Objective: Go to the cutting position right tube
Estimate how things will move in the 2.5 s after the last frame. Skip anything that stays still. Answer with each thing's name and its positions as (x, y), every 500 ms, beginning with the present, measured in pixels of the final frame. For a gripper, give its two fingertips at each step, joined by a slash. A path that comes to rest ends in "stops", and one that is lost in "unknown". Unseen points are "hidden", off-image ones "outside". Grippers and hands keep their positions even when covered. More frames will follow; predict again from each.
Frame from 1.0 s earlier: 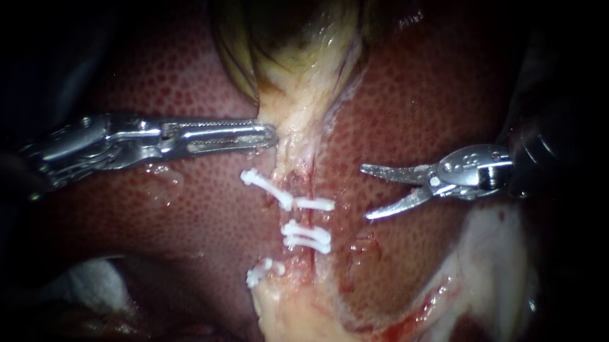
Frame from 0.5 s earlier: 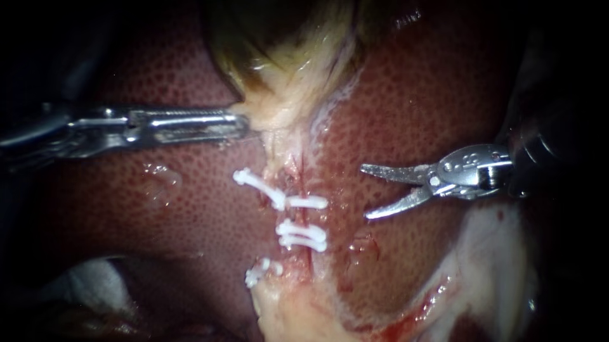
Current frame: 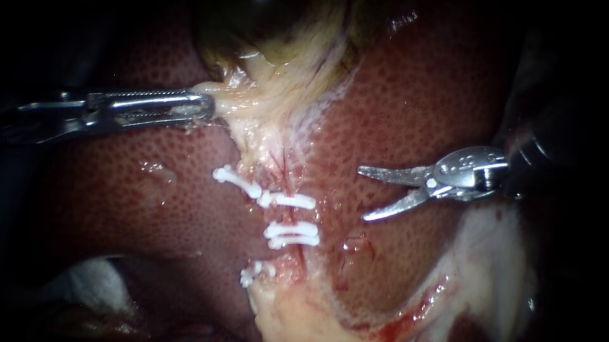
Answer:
right gripper: (358, 170)/(363, 218) (332, 187)/(329, 229) (306, 203)/(296, 240) (286, 211)/(275, 245) (270, 212)/(262, 246) (254, 213)/(249, 248)

